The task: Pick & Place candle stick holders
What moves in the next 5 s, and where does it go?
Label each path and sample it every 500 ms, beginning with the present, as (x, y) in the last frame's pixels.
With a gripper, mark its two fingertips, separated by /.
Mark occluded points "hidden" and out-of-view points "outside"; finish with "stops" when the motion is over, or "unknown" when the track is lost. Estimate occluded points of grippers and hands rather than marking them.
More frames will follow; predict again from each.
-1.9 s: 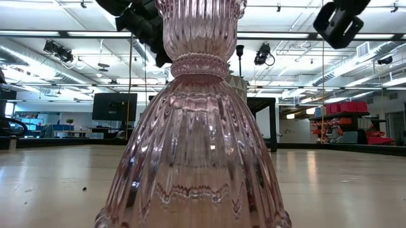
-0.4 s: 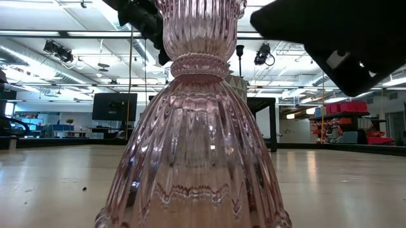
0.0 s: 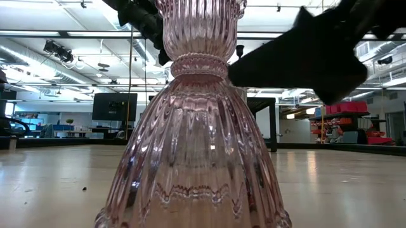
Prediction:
pink ribbed glass candle holder: (196, 120) (190, 120) (184, 120) (211, 75) (238, 29) (258, 1) (259, 9) (255, 33) (251, 58) (250, 69) (249, 80)
robot's left gripper: (189, 62)/(191, 54) (189, 62)/(191, 54) (189, 62)/(191, 54) (189, 62)/(191, 54) (189, 62)/(190, 54) (188, 63)/(189, 56) (188, 63)/(189, 56) (188, 62)/(190, 55) (192, 58)/(192, 50) (193, 57)/(193, 49) (195, 56)/(195, 47)
robot's right gripper: outside/(234, 80) (186, 29)/(197, 112) outside/(164, 73) (144, 28)/(157, 69) outside/(184, 18) outside outside (240, 19)/(245, 22) (240, 53)/(244, 53) (239, 69)/(243, 69) (237, 78)/(241, 80)

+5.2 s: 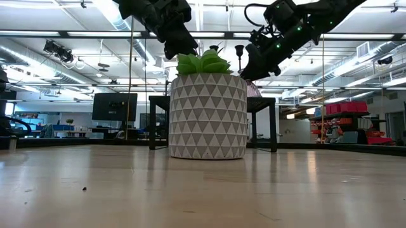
robot's left gripper: (195, 55)/(196, 47) (195, 55)/(195, 47) (195, 55)/(195, 47) (195, 55)/(195, 47) (196, 55)/(195, 47) (196, 54)/(196, 46) (172, 42)/(171, 35) (118, 47)/(112, 38) (104, 72)/(97, 64) (109, 76)/(106, 69) (109, 75)/(105, 67)
robot's right gripper: (238, 78)/(241, 80) (236, 77)/(240, 79) (236, 76)/(240, 78) (234, 74)/(241, 77) (246, 38)/(252, 44) (264, 32)/(264, 45) (283, 34)/(284, 46) (293, 30)/(289, 45) (297, 49)/(293, 64) (300, 69)/(296, 80) (302, 67)/(297, 78)

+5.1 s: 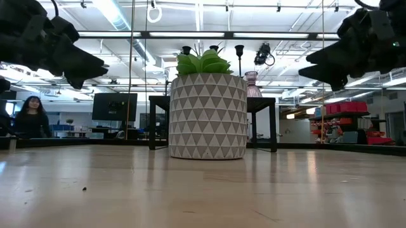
robot's left gripper: (108, 74)/(104, 66) (92, 61)/(79, 50) (87, 54)/(72, 42) (88, 53)/(72, 41) (88, 53)/(72, 41) (76, 47)/(56, 33) stops
robot's right gripper: (303, 61)/(298, 73) (315, 42)/(308, 57) (333, 6)/(322, 26) (333, 5)/(322, 26) (320, 34)/(317, 45) (321, 50)/(315, 61) stops

